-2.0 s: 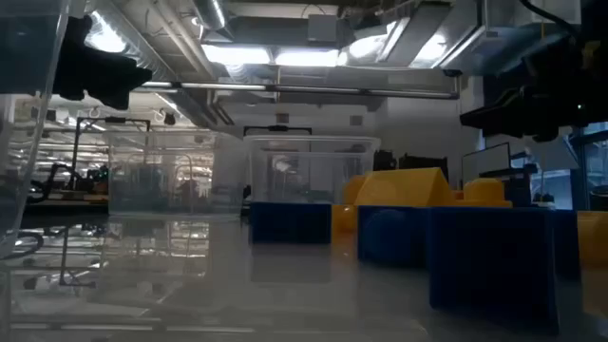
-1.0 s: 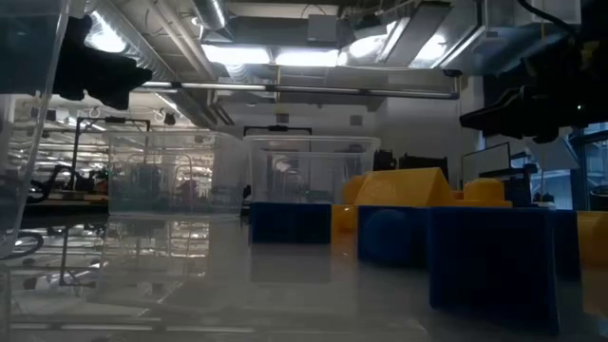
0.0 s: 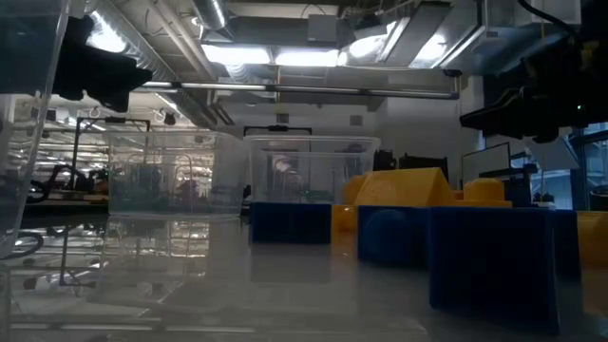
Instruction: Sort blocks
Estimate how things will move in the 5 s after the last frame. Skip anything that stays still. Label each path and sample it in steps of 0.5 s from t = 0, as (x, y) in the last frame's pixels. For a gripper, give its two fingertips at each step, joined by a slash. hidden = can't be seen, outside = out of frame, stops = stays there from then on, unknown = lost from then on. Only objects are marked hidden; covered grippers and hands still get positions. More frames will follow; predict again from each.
robot's left gripper: (150, 77)/(136, 68) (152, 59)/(138, 47) (154, 30)/(143, 15) (187, 7)/outside outside (329, 28)/(326, 6) (290, 115)/(289, 104) (289, 174)/(286, 171) (297, 178)/(294, 175) (296, 189)/(289, 189) (291, 211)/(280, 214)

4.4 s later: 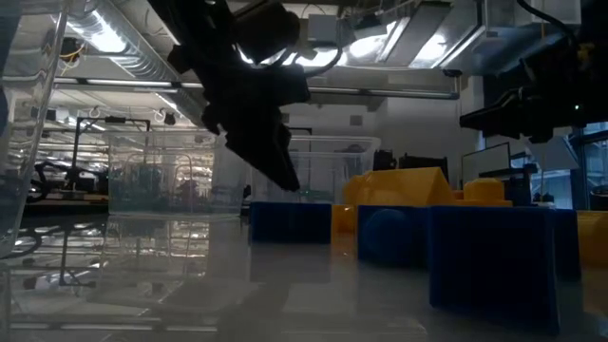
small blue block: hidden hidden hidden (263, 212) (261, 177) (267, 50) hidden hidden hidden hidden hidden
robot's left gripper: (296, 189)/(289, 188) (294, 203)/(283, 205) (281, 226)/(269, 231) (276, 229)/(269, 231) (253, 197)/(244, 198) (269, 64)/(264, 54) outside outside outside outside outside
robot's right gripper: (460, 128)/(459, 124) (460, 128)/(460, 125) (460, 128)/(460, 125) (460, 128)/(460, 125) (460, 128)/(460, 125) (461, 123)/(459, 120) (461, 118)/(458, 116) (465, 84)/(459, 85) (449, 84)/(441, 87) (437, 57)/(422, 64) (471, 67)/(438, 79)

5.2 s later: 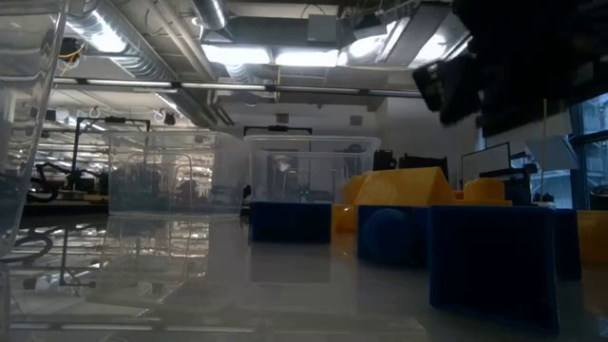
blue rectangular block: (291, 223) (291, 223) (291, 223) (286, 223) (279, 222) stops
blue single-stud block: (395, 236) (385, 235) (374, 235) (370, 234) (366, 234) stops
yellow sloped block: (405, 199) (395, 198) (386, 197) (376, 197) (366, 197) (354, 178) (340, 133) (325, 87) (332, 129) (322, 199) (322, 199)
yellow studded block: (475, 206) (475, 206) (475, 206) (470, 206) (463, 207) stops
robot's left gripper: outside (209, 20)/outside (221, 22)/outside (222, 22)/outside (222, 21)/outside (223, 22)/(219, 0) (231, 59)/(229, 45) (234, 106)/(231, 101) (256, 120)/(250, 120) (259, 140)/(246, 148) (260, 182)/(243, 198)
robot's right gripper: (480, 120)/(444, 126) (461, 193)/(426, 190) (442, 207)/(409, 202) (446, 214)/(419, 210) (417, 221)/(408, 219) (382, 182)/(381, 181) (357, 105)/(357, 105) (345, 90)/(345, 90) (345, 130)/(344, 130) (352, 141)/(343, 132) (351, 122)/(342, 112)

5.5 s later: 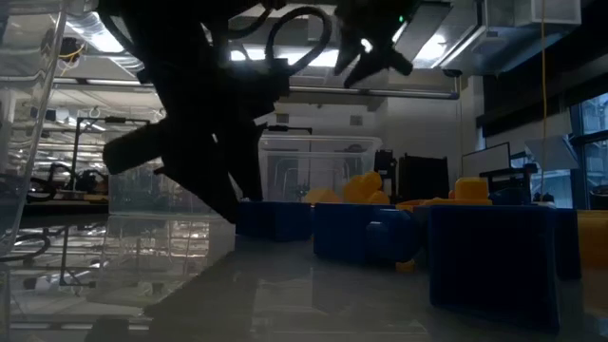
blue rectangular block: (277, 221) (287, 220) (300, 217) (314, 213) (326, 178) (311, 77) (262, 13) hidden hidden hidden hidden
robot's left gripper: (258, 200)/(240, 218) (277, 194)/(263, 213) (283, 220)/(280, 226) (288, 211)/(288, 211) (302, 167)/(302, 167) (290, 83)/(290, 83) (244, 35)/(244, 35) outside outside outside outside
robot's right gripper: (344, 83)/(335, 72) (354, 53)/(342, 43) (410, 61)/(387, 57) (461, 108)/(432, 103) (473, 144)/(447, 134) (472, 146)/(446, 136) (467, 145)/(442, 135) (462, 143)/(437, 134) (490, 144)/(453, 139) (497, 173)/(456, 167) (497, 173)/(456, 167)

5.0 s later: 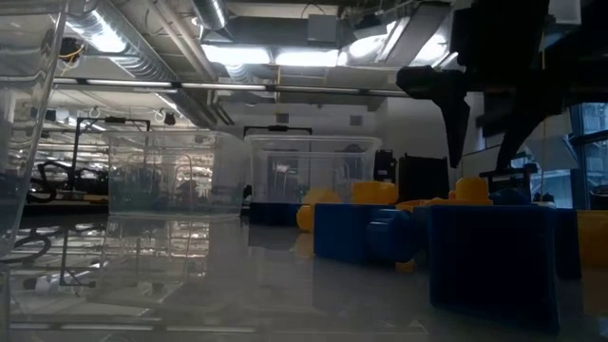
yellow studded block: (459, 207) (459, 207) (459, 207) (459, 207) (459, 207) (447, 191) (417, 150) (340, 68) (328, 108) (331, 154) (349, 187)
robot's left gripper: outside outside outside outside outside outside outside outside (222, 14)/(222, 2) (252, 55)/(255, 48) (295, 74)/(292, 63)
robot's right gripper: (497, 173)/(456, 167) (492, 173)/(451, 166) (496, 198)/(454, 189) (487, 200)/(448, 194) (483, 203)/(454, 198) (483, 201)/(456, 197) (440, 135)/(416, 132) (362, 65)/(348, 57) (343, 107)/(336, 101) (344, 149)/(337, 144) (356, 154)/(344, 144)

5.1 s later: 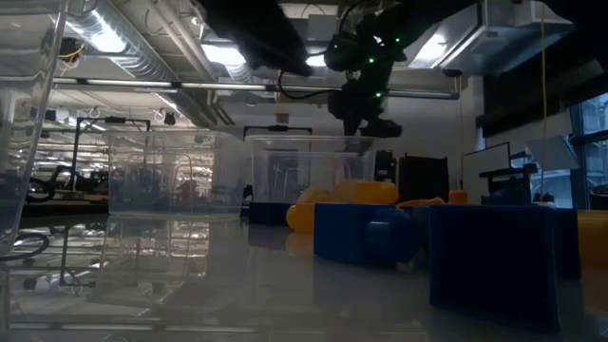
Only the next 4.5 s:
blue single-stud block: (364, 234) (364, 234) (364, 234) (364, 234) (364, 234) (362, 233) (359, 233) (357, 233) (356, 233) (360, 158)
robot's left gripper: (313, 73)/(310, 62) (368, 79)/(368, 66) (372, 78)/(373, 63) (386, 63)/(373, 41) (408, 144)/(387, 129) (387, 185)/(358, 176) (384, 203)/(355, 200) (376, 210)/(347, 209) (357, 246)/(329, 249) (357, 192)/(342, 188)
robot's right gripper: (360, 154)/(348, 142) (372, 133)/(362, 124) (392, 115)/(382, 110) (394, 73)/(384, 77) (393, 61)/(380, 67) (392, 59)/(378, 63) (392, 59)/(378, 63) (392, 59)/(378, 63) (394, 60)/(379, 64) (421, 67)/(400, 74)

